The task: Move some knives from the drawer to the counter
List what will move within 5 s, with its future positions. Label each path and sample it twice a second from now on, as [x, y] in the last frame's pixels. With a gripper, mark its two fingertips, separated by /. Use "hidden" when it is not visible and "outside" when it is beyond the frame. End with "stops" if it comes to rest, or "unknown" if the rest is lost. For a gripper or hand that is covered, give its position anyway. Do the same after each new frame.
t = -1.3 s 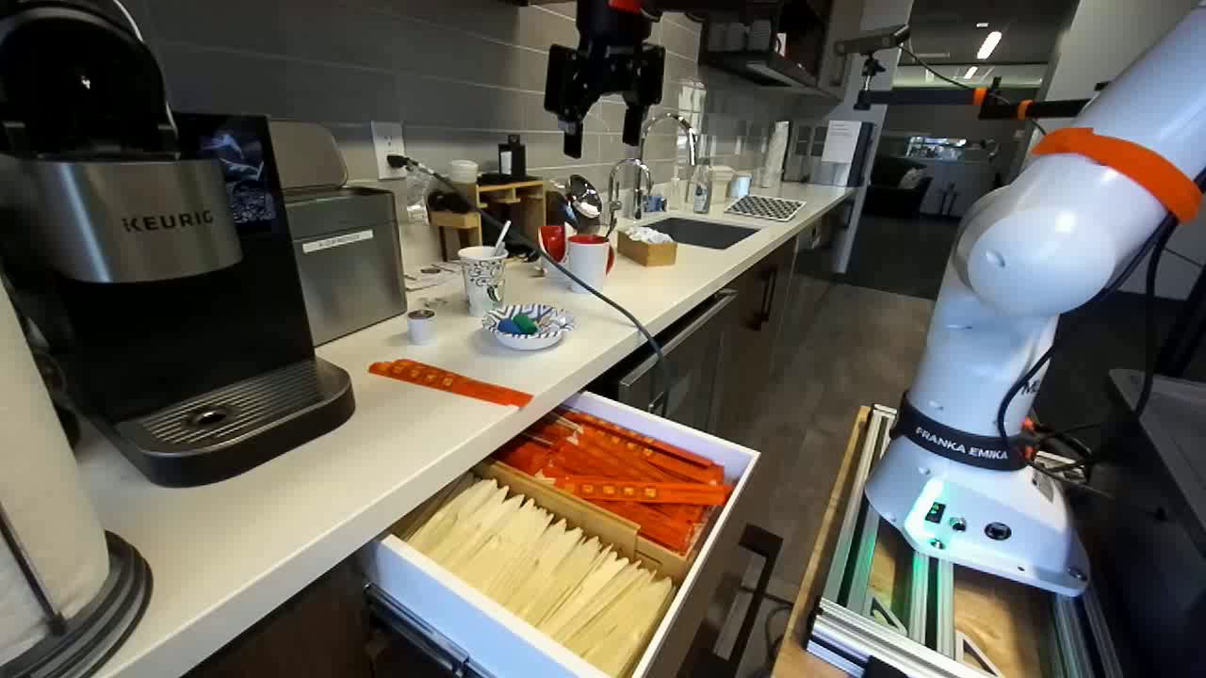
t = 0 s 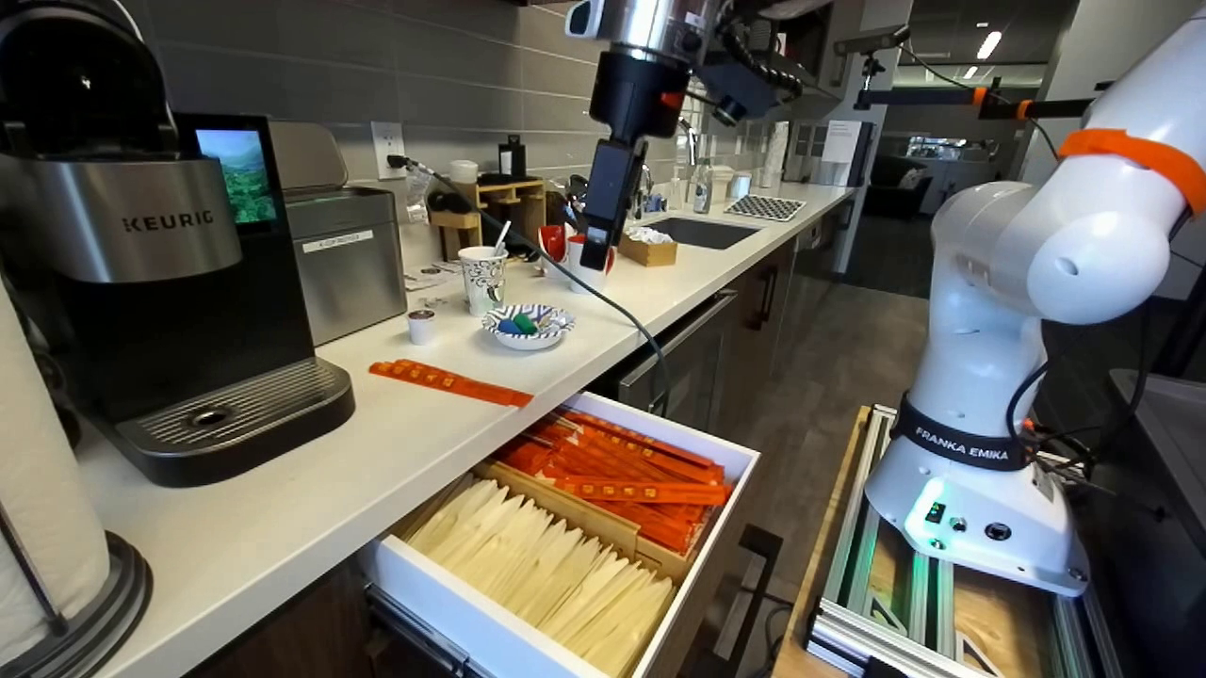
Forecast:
gripper: [608, 245]/[594, 268] [608, 260]/[606, 287] [621, 387]/[662, 441] [612, 481]/[679, 542] [592, 496]/[664, 555] [553, 557]/[636, 599] [531, 568]/[601, 610] [526, 589]/[578, 628] [526, 589]/[586, 638] [527, 609]/[587, 654] [531, 632]/[550, 647]

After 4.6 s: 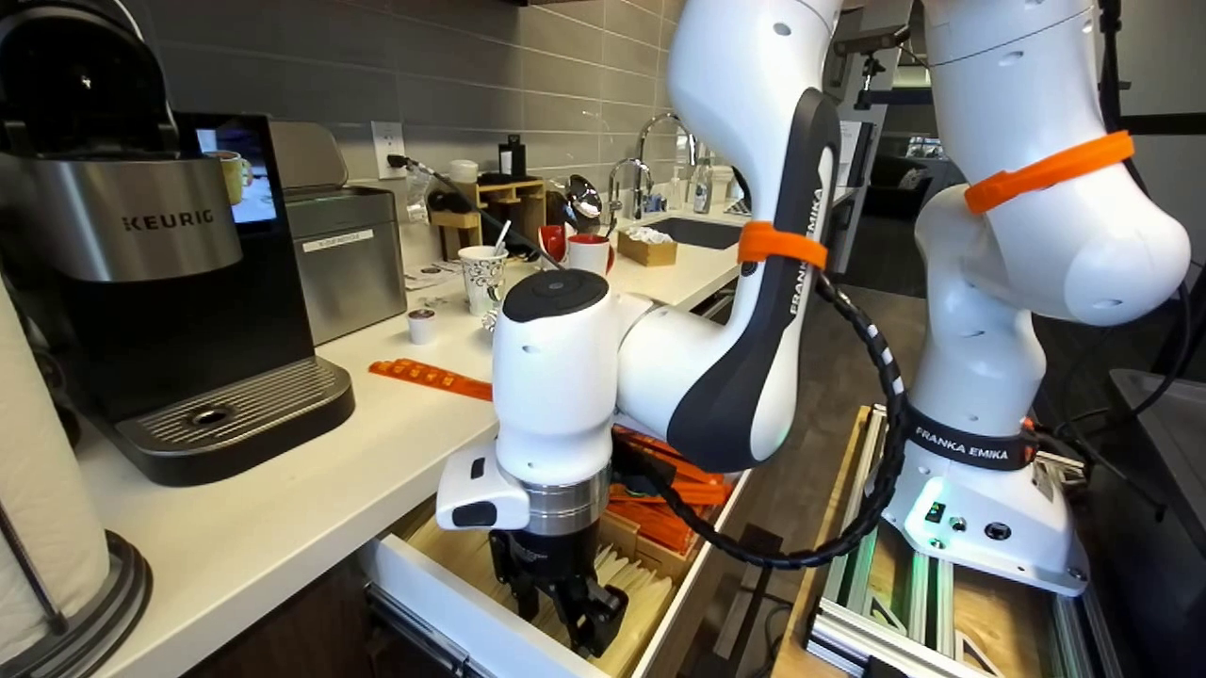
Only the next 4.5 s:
cream plastic knife: [588, 601] [588, 601] [588, 597] [587, 572] [584, 535] [574, 431] [567, 365] [520, 299] [493, 341] [475, 369]
gripper: [529, 618]/[581, 657] [534, 634]/[546, 644] [536, 631]/[545, 639] [544, 603]/[552, 611] [541, 566]/[549, 573] [528, 425]/[533, 431] [524, 390]/[529, 396] [466, 273]/[467, 279] [460, 337]/[459, 344] [424, 351]/[421, 357]

